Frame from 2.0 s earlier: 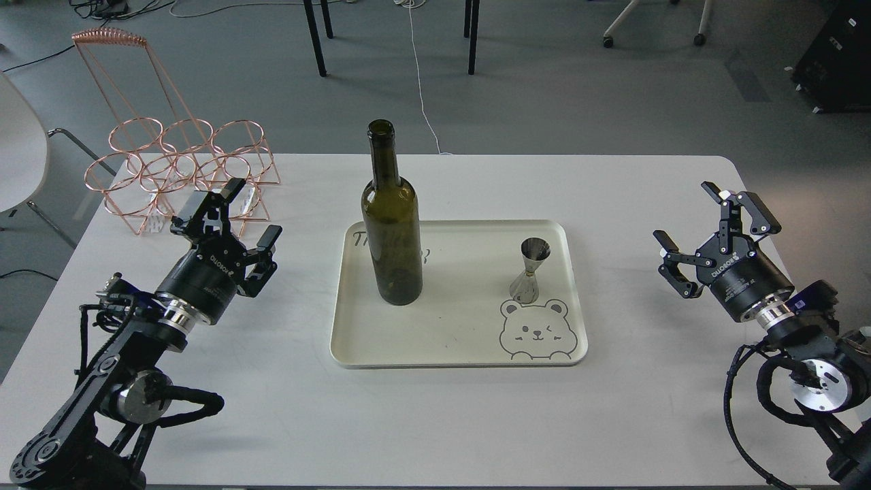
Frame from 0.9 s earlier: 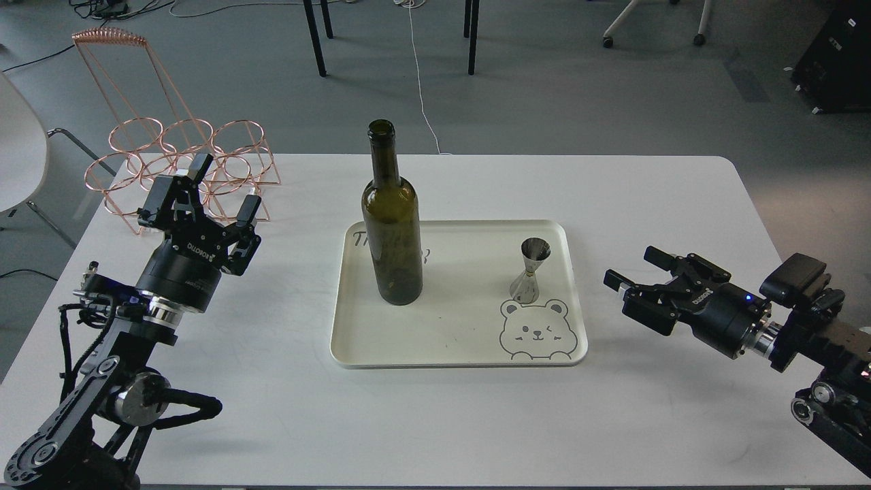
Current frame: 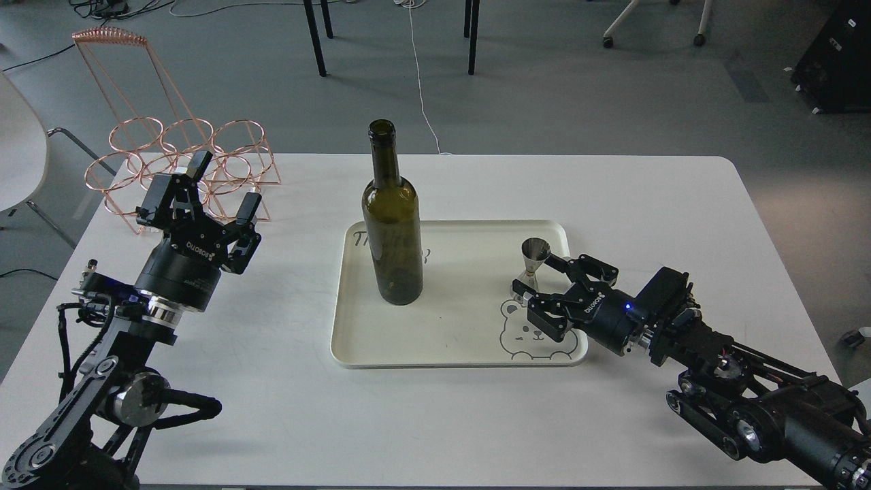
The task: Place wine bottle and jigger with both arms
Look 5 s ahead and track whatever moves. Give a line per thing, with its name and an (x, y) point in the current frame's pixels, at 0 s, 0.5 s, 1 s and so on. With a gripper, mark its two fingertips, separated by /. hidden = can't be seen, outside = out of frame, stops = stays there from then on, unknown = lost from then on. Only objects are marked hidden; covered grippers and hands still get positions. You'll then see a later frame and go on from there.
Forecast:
steel jigger: (531, 271) (529, 271) (596, 269) (662, 266) (693, 271) stops
robot's left gripper: (204, 152)/(253, 190) (204, 151)/(254, 189) (204, 149)/(255, 187) (205, 147)/(256, 185) (206, 147)/(257, 185) (206, 145)/(257, 184) (215, 148)/(266, 187) (208, 141)/(244, 180) (328, 181)/(293, 164) (380, 178)/(342, 143) (413, 175)/(381, 145)
robot's right gripper: (515, 282)/(537, 262) (513, 266)/(519, 260) (552, 224)/(559, 220) (656, 251)/(664, 248) (675, 264)/(690, 259) (674, 271)/(718, 256) (717, 280)/(751, 280) (732, 96)/(694, 148) (655, 148)/(612, 193) (660, 150)/(617, 195) (664, 149)/(621, 195)

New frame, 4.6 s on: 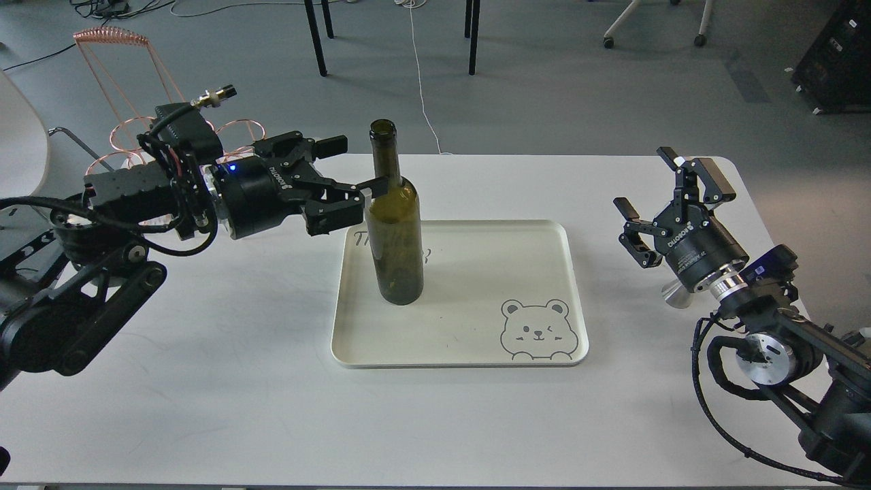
dark green wine bottle: (393, 226) (395, 229) (397, 232) (390, 204) (280, 100) (200, 69) (184, 83) (188, 93) (193, 105) (202, 123) (211, 140)
robot's left gripper: (390, 179)/(352, 144) (416, 174)/(385, 146) (427, 159)/(408, 142) (419, 132)/(415, 129) outside outside outside outside outside (199, 21)/(185, 17) (210, 43)/(191, 38)

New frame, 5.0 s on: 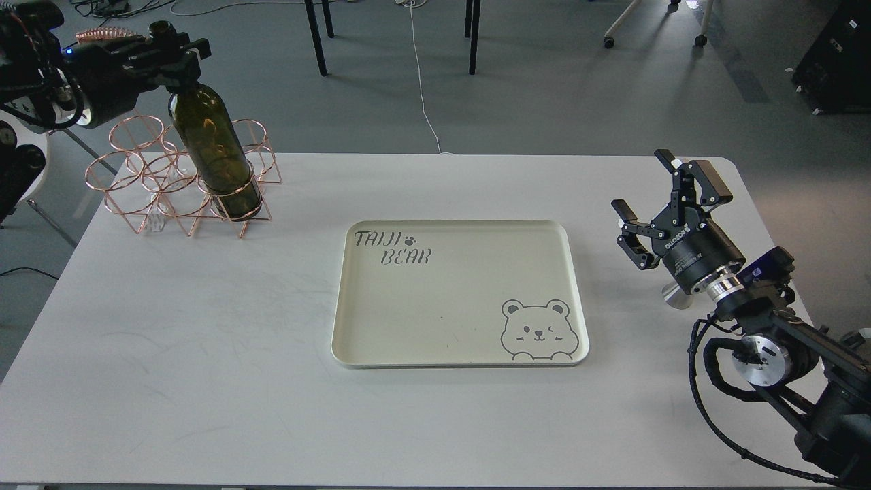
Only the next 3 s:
robot's left gripper: (210, 43)/(191, 39) (223, 52)/(182, 43) (212, 49)/(203, 47) (219, 63)/(199, 59) (228, 68)/(178, 57) (193, 65)/(147, 62) (196, 72)/(208, 116)

